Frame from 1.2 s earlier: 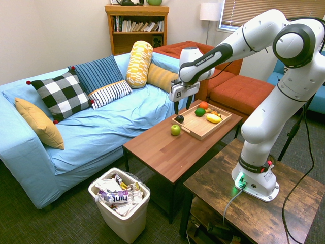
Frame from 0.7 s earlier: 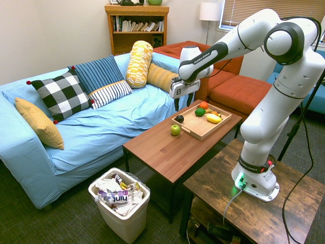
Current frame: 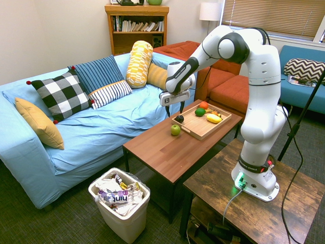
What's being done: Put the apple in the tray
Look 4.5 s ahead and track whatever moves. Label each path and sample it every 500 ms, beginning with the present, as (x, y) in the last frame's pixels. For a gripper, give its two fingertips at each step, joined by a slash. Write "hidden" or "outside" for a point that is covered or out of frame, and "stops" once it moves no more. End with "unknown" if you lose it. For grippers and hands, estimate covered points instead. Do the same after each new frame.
green apple: (175, 130) (175, 130) (175, 130) (175, 130) (175, 130) (176, 125) (185, 114) (198, 113) (201, 116) (199, 119)
robot gripper: (169, 117)/(181, 113) (168, 123)/(181, 119) (169, 128)/(181, 124) (170, 131)/(181, 127) (171, 132)/(181, 129) (171, 128)/(181, 125) (180, 115)/(190, 113) (194, 113)/(204, 112) (197, 117)/(206, 116) (194, 120)/(204, 119)

